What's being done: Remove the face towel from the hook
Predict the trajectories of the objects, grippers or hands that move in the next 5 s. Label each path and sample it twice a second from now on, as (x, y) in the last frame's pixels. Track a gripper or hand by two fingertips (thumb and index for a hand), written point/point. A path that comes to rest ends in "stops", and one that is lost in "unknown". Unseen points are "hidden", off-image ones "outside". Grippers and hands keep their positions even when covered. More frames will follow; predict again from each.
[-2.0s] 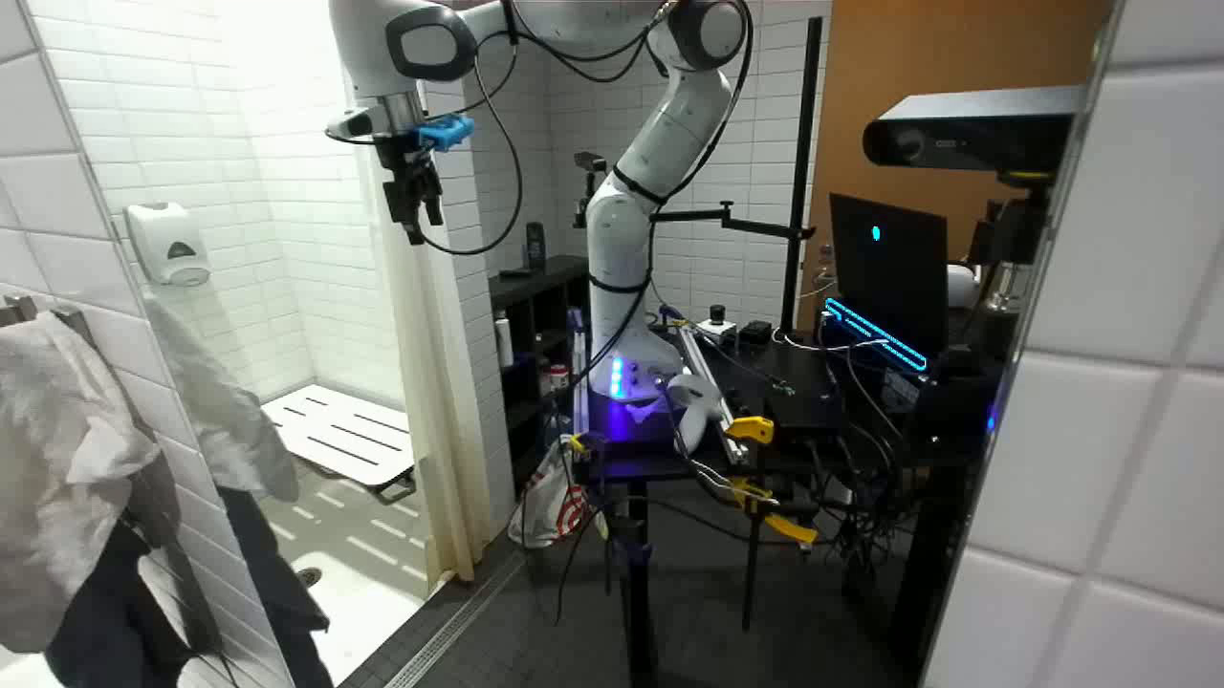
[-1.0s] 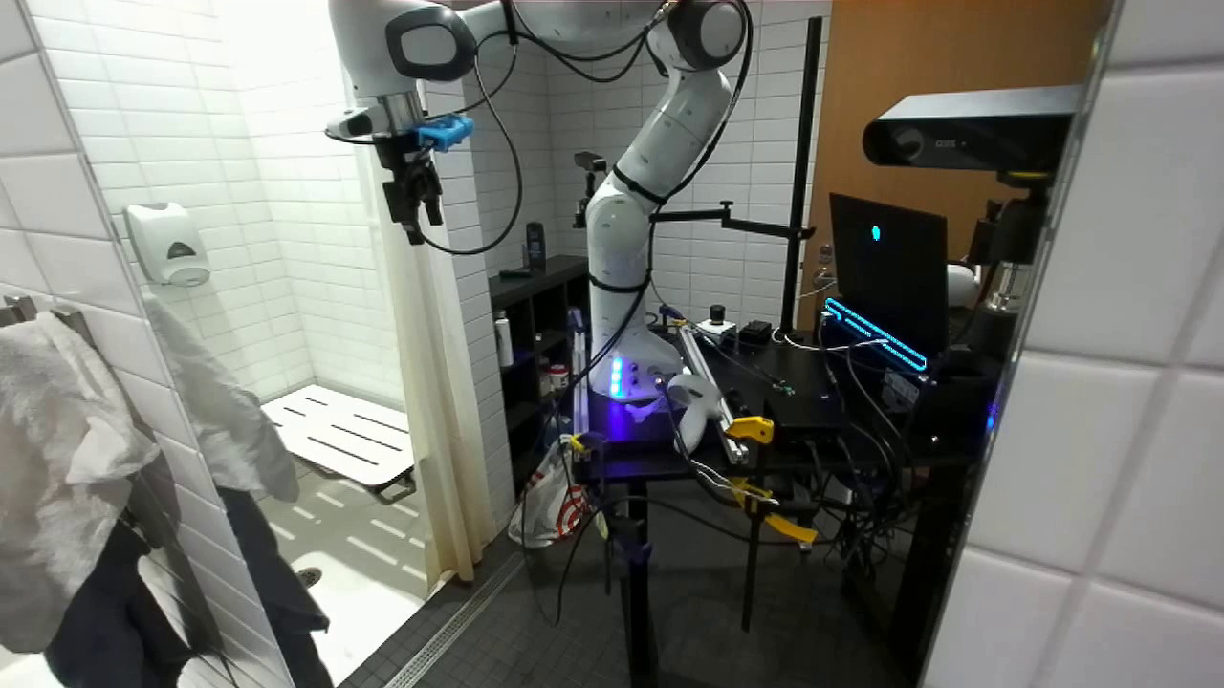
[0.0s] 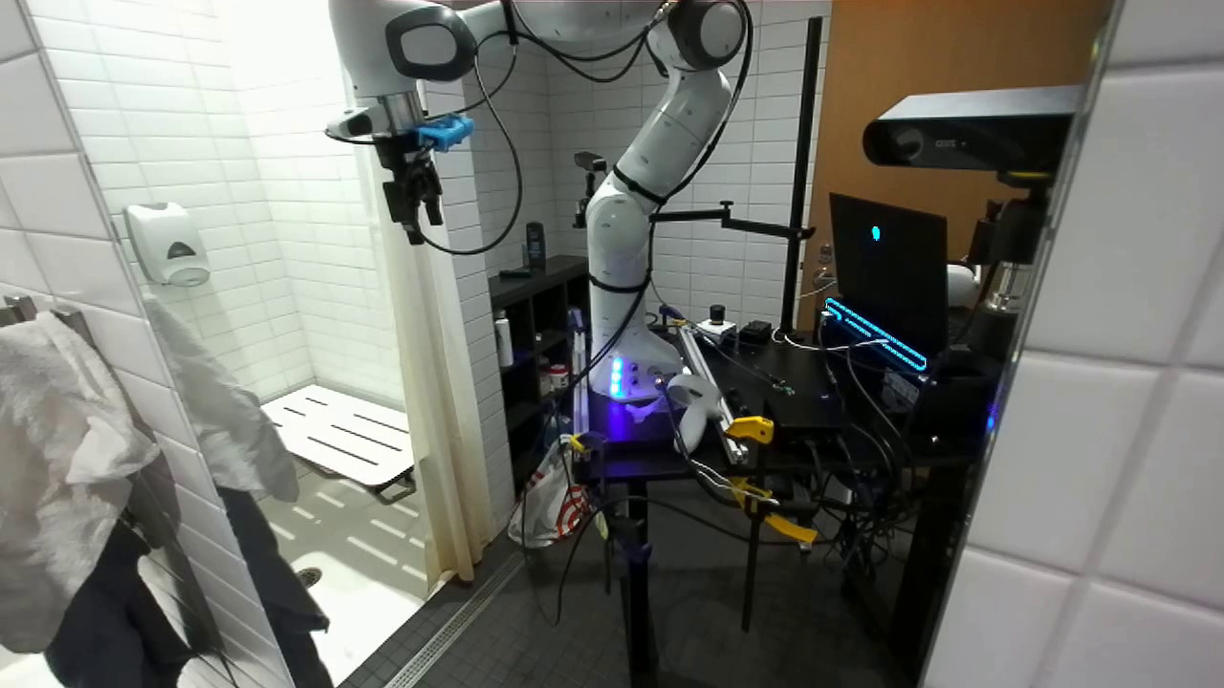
black two-finger gripper: (417, 243)/(436, 224) (417, 243)/(436, 224) (417, 243)/(436, 224) (407, 273)/(420, 253) (398, 304)/(404, 283) (361, 316)/(352, 290) (326, 304)/(307, 273) (306, 294)/(280, 259) (308, 320)/(272, 285) (308, 344)/(263, 310) (299, 370)/(245, 338)

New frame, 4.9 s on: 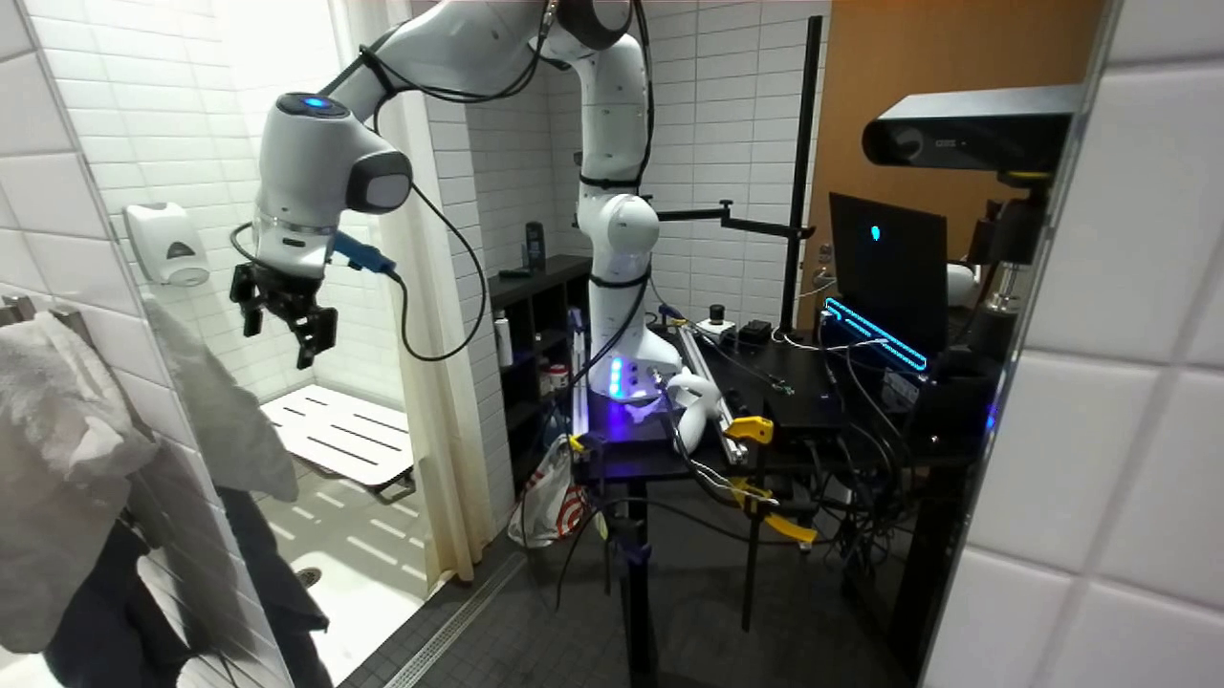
black two-finger gripper: (302, 367)/(251, 334) (277, 388)/(213, 362) (273, 396)/(218, 373) (274, 382)/(230, 361) (306, 371)/(264, 353) (307, 366)/(263, 348) (276, 361)/(231, 343) (248, 367)/(208, 347) (240, 385)/(206, 357) (226, 390)/(199, 356) (203, 398)/(195, 365)

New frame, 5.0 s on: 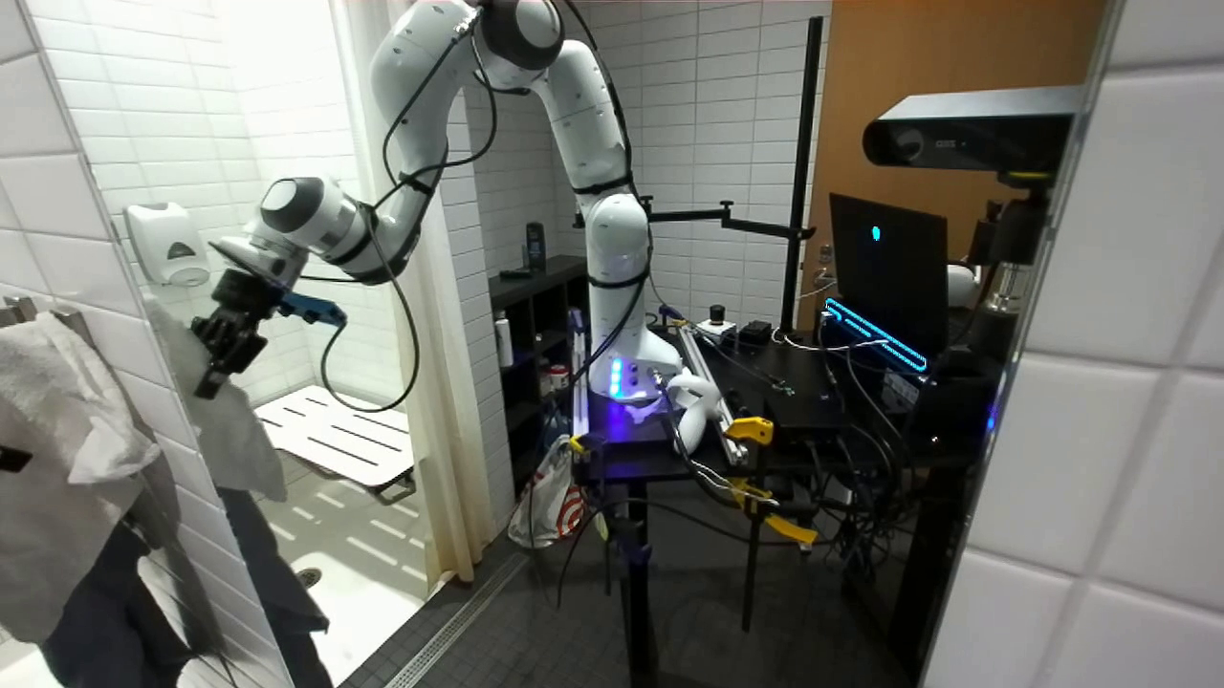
white face towel: (218, 405) (232, 391) (247, 377) (263, 360) (314, 306) (362, 235) (376, 150) (359, 102) (334, 93) (328, 105) (337, 120)
black two-finger gripper: (203, 398)/(195, 365) (233, 378)/(228, 354) (264, 358)/(262, 343) (295, 335)/(295, 328) (325, 264)/(326, 257) (354, 184)/(357, 178) (360, 99)/(362, 93) (338, 49)/(339, 43) (312, 39)/(314, 33) (307, 54)/(309, 48) (316, 69)/(318, 63)
operator's hand: outside outside outside outside outside outside (931, 185)/(914, 203) (950, 182)/(932, 204) (977, 182)/(960, 207) (1000, 186)/(984, 208) (1006, 189)/(989, 208)

